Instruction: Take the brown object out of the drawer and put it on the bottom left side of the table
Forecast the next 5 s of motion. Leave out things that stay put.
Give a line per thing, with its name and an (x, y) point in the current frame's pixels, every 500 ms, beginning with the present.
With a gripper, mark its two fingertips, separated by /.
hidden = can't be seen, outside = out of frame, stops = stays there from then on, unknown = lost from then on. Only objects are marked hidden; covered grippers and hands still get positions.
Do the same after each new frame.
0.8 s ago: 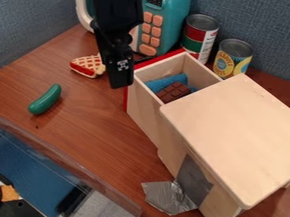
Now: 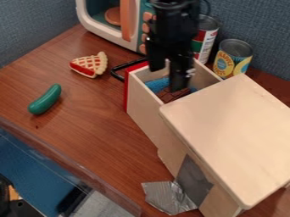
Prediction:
brown chocolate bar: (174, 93) (174, 93) (174, 93) (174, 93) (174, 93) (174, 93) (173, 93) (168, 89) (145, 66) (122, 43) (62, 55)
robot gripper: (157, 70)/(178, 90) (167, 67)/(187, 88) (176, 65)/(197, 86) (182, 62)/(202, 84) (171, 67)/(192, 88) (163, 83)/(185, 101) (162, 87)/(182, 102) (159, 85)/(174, 96) (138, 62)/(152, 73) (118, 39)/(130, 50) (59, 49)/(71, 60)

